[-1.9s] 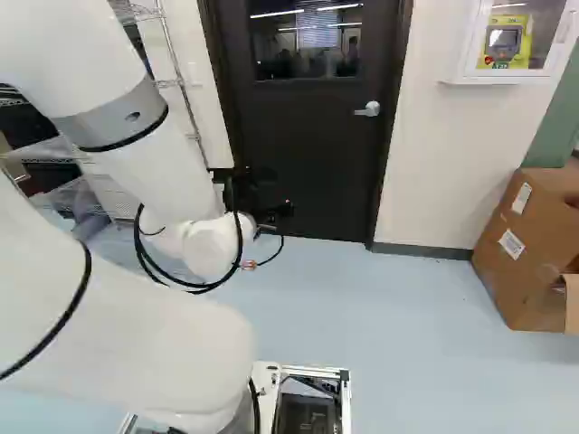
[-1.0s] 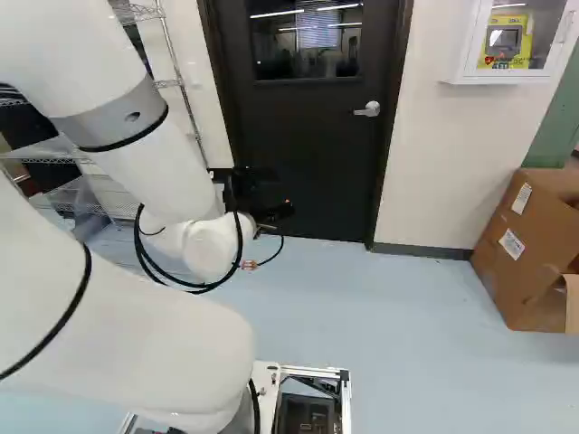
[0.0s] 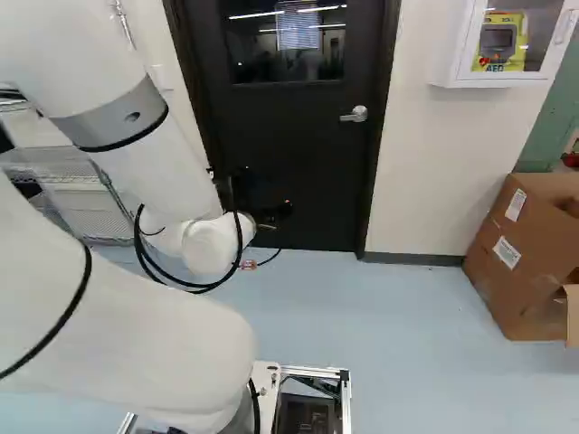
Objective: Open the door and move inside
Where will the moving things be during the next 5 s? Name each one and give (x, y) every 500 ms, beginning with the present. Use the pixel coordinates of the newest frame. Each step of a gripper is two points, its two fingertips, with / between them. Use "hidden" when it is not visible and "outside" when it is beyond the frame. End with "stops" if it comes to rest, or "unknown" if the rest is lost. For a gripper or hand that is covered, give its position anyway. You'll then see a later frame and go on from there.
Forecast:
dark door with window and lever handle: (285, 120) (263, 124) (249, 128) (244, 133) (241, 137) stops
black robot gripper: (286, 206)/(292, 207) (286, 206)/(292, 207) (286, 206)/(292, 207) (286, 206)/(292, 207) (286, 206)/(292, 207) (287, 204)/(293, 205) (288, 193)/(294, 194) (289, 180)/(295, 181) (291, 164)/(298, 165) (296, 150)/(302, 151) (301, 137)/(308, 138)

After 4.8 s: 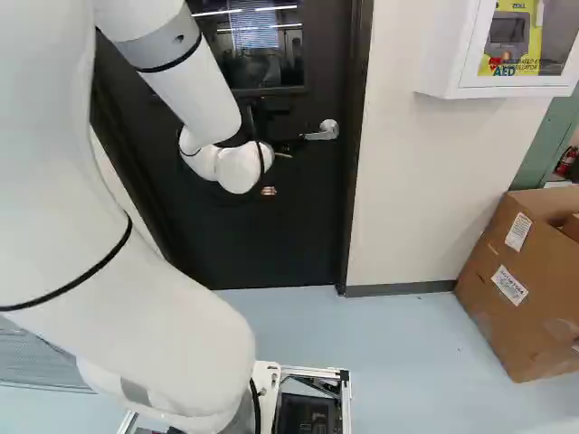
black robot gripper: (299, 141)/(306, 142) (304, 130)/(310, 131) (307, 126)/(314, 127) (309, 131)/(316, 132) (310, 139)/(317, 140) (310, 149)/(317, 150) (311, 158)/(318, 159) (311, 162)/(318, 163) (311, 160)/(318, 161) (312, 153)/(318, 154) (313, 144)/(320, 145)

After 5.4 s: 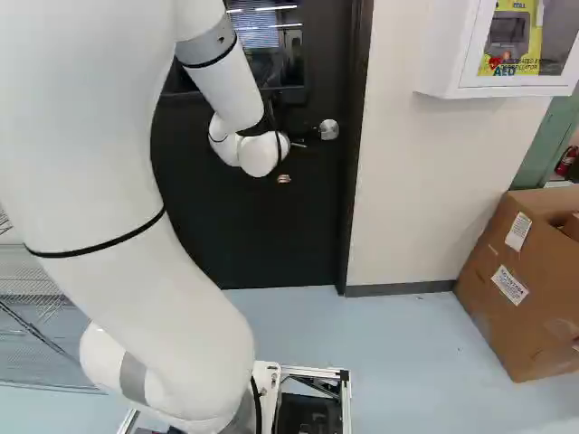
black robot gripper: (314, 133)/(320, 134) (316, 123)/(322, 124) (316, 124)/(323, 125) (316, 129)/(322, 130) (315, 137)/(321, 138) (318, 146)/(325, 147) (320, 156)/(326, 156) (320, 159)/(326, 160) (317, 157)/(323, 158) (314, 152)/(319, 153) (312, 149)/(317, 150)

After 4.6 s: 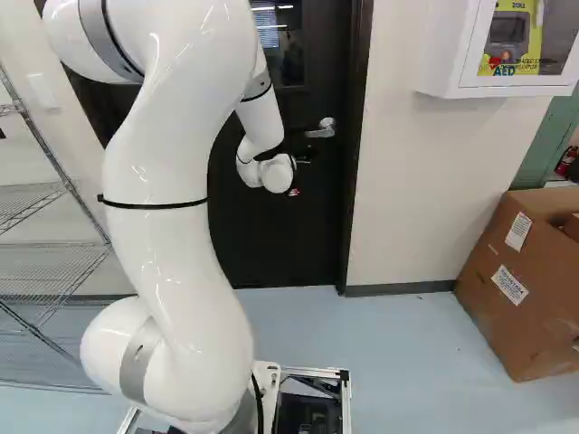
black robot gripper: (313, 151)/(318, 152) (311, 149)/(317, 149) (310, 146)/(315, 147) (308, 143)/(313, 144) (307, 141)/(312, 142) (306, 141)/(312, 141) (306, 140)/(311, 141) (306, 142)/(311, 142) (306, 145)/(311, 146) (305, 149)/(311, 150) (304, 154)/(310, 155)

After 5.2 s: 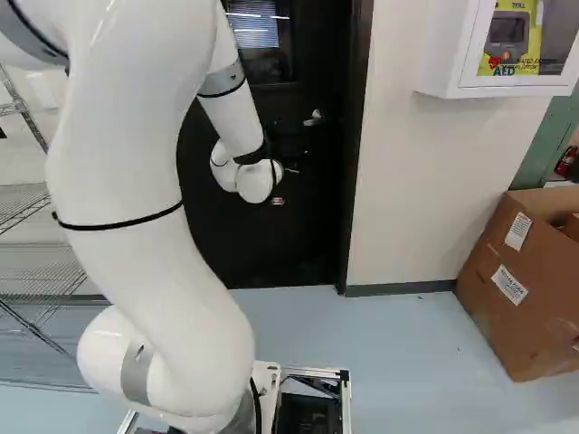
dark door with window and lever handle: (232, 131) (232, 131) (232, 131) (234, 132) (244, 135) (238, 138) (234, 140) (231, 142) stops
black robot gripper: (304, 156)/(310, 157) (303, 161)/(309, 162) (302, 165)/(308, 166) (302, 165)/(308, 166) (302, 165)/(308, 166) (303, 165)/(309, 166) (305, 164)/(311, 165) (307, 162)/(313, 163) (310, 157)/(316, 158) (313, 150)/(319, 151) (315, 146)/(320, 146)

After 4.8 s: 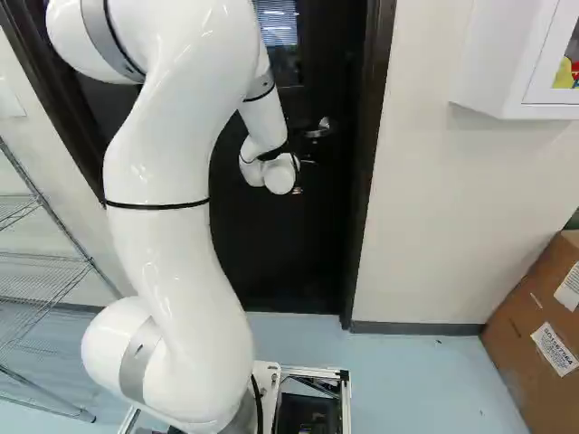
black robot gripper: (315, 146)/(320, 147) (315, 144)/(320, 145) (315, 142)/(320, 143) (315, 141)/(321, 142) (316, 140)/(321, 141) (316, 141)/(321, 142) (316, 145)/(322, 146) (315, 149)/(320, 150) (311, 154)/(317, 155) (308, 159)/(314, 160) (305, 164)/(311, 165)

